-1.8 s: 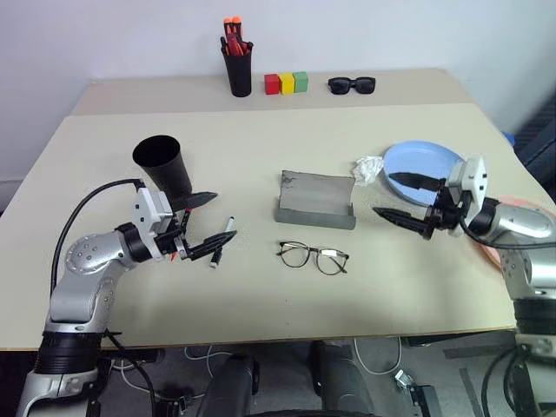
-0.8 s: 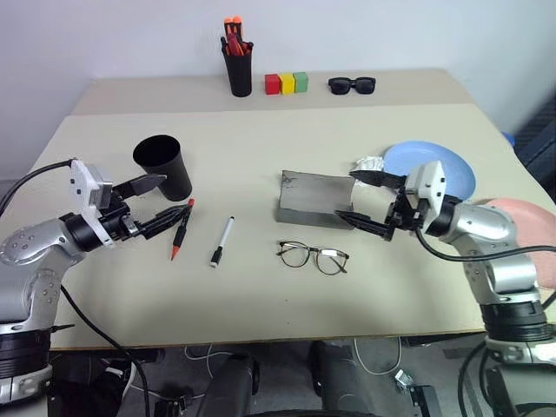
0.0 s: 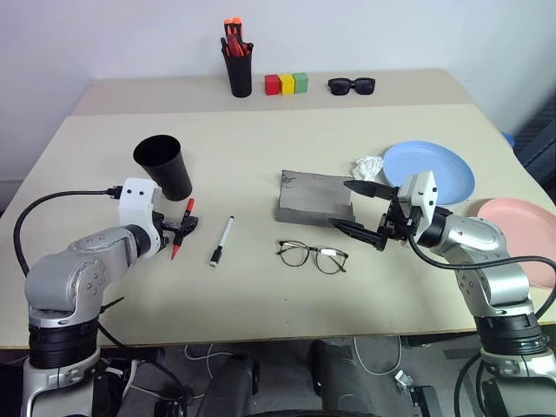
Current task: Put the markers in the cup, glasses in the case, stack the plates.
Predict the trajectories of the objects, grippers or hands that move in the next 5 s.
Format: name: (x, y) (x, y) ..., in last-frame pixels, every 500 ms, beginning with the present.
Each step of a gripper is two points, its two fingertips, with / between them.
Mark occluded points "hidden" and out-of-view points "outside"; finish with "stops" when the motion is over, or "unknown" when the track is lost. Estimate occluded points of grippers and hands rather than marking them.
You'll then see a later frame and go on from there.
red and black marker: (182, 229) (192, 192) (202, 156) (167, 79) (128, 84) (130, 102) (146, 124) (163, 146) (175, 163) stops
left gripper: (165, 218)/(197, 221) (181, 187)/(203, 190) (198, 157)/(208, 158) (165, 90)/(172, 92) (130, 96)/(137, 97) (133, 112)/(140, 114) (158, 150)/(174, 154) (183, 187)/(208, 195) (202, 233)/(235, 242) (210, 234)/(231, 240) (217, 235)/(227, 239)
right gripper: (343, 182)/(328, 219) (344, 182)/(328, 219) (345, 182)/(328, 218) (344, 180)/(328, 215) (344, 178)/(328, 214) (344, 178)/(328, 214) (349, 185)/(335, 221) (355, 191)/(342, 228) (357, 198)/(347, 235) (356, 193)/(345, 231) (355, 188)/(343, 226)

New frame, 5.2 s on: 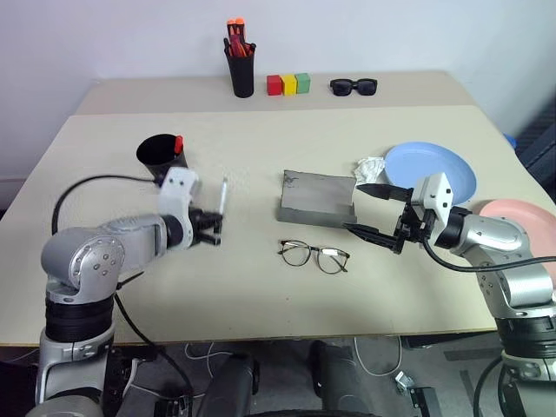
white marker with black cap: (222, 208) (171, 59) (132, 97) (138, 120) hidden hidden hidden hidden hidden hidden hidden
gray glasses case: (316, 200) (316, 200) (316, 200) (316, 200) (316, 200) (316, 200) (316, 200) (313, 200) (306, 200) (278, 209) (276, 211)
left gripper: (216, 215)/(223, 218) (173, 76)/(181, 79) (134, 109)/(141, 110) (139, 129)/(147, 131) (129, 126)/(172, 130) (226, 117)/(255, 142) (289, 177)/(302, 207) (307, 198)/(314, 222) (300, 215)/(305, 225) (267, 229)/(271, 237) (270, 206)/(269, 235)
right gripper: (355, 187)/(342, 225) (354, 183)/(341, 221) (354, 179)/(339, 215) (352, 170)/(336, 208) (353, 170)/(336, 208) (359, 171)/(341, 207) (360, 172)/(341, 207) (362, 175)/(342, 209) (367, 180)/(346, 213) (364, 177)/(343, 211) (352, 191)/(334, 226)

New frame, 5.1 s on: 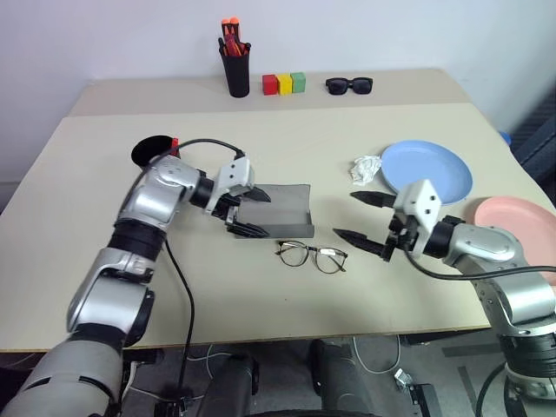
thin-framed eyeglasses: (313, 257) (313, 257) (313, 257) (313, 257) (315, 256) (315, 256) (314, 258) (300, 241) (284, 206) (280, 211) (276, 217)
left gripper: (271, 201)/(269, 235) (251, 208)/(254, 244) (231, 220)/(241, 258) (229, 220)/(239, 259) (232, 221)/(242, 262) (232, 222)/(242, 262) (232, 222)/(242, 263) (232, 222)/(242, 263) (229, 221)/(239, 261) (227, 221)/(237, 260) (224, 221)/(236, 260)
right gripper: (349, 194)/(332, 229) (330, 218)/(320, 246) (318, 238)/(315, 254) (313, 246)/(311, 259) (311, 248)/(311, 254) (310, 246)/(309, 255) (314, 248)/(314, 255) (302, 229)/(302, 235) (289, 195)/(289, 201) (284, 201)/(284, 207) (278, 207)/(278, 213)

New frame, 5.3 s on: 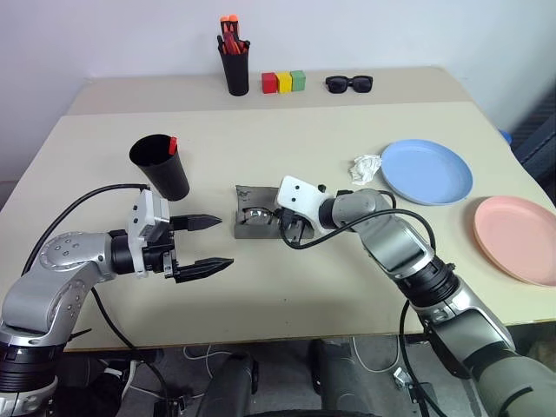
gray glasses case: (276, 211) (276, 211) (276, 211) (276, 211) (277, 218) (278, 226) stops
pink plate: (526, 242) (526, 242) (526, 242) (526, 242) (526, 242) (526, 242) (526, 242) (526, 242) (542, 195) (467, 167) (436, 165)
left gripper: (222, 221)/(235, 260) (224, 199)/(237, 239) (242, 154)/(248, 165) (266, 162)/(269, 166) (273, 167)/(279, 176) (276, 167)/(286, 182) (270, 153)/(284, 180) (261, 152)/(270, 186) (262, 150)/(273, 184) stops
right gripper: (275, 211)/(275, 216) (283, 193)/(267, 210) (306, 178)/(288, 209) (321, 175)/(301, 209) (329, 170)/(308, 204) (336, 163)/(313, 197) (392, 171)/(370, 199) (478, 214)/(465, 229) (496, 191)/(492, 200) (424, 172)/(421, 180) (387, 155)/(370, 165)

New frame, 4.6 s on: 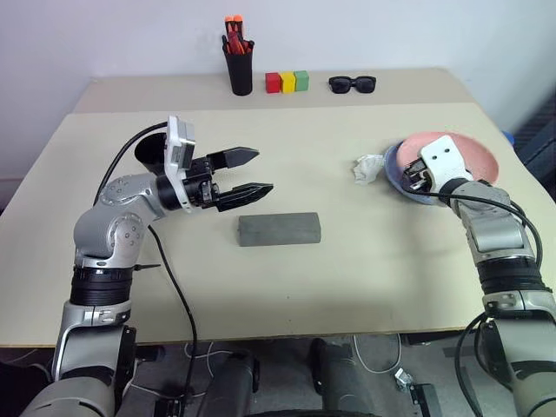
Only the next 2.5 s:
pink plate: (447, 162) (434, 165) (428, 166) stops
crumpled white tissue: (367, 170) (367, 170) (371, 157) (419, 135) (397, 165) (405, 168)
left gripper: (260, 152)/(274, 186) (260, 151)/(275, 183) (260, 146)/(276, 180) (257, 143)/(275, 177) (239, 168)/(257, 201) (217, 210)/(235, 246)
right gripper: (406, 169)/(402, 176) (382, 152)/(362, 162) (374, 148)/(363, 157) (413, 131)/(408, 140) (395, 151)/(381, 162) (342, 216)/(340, 248)

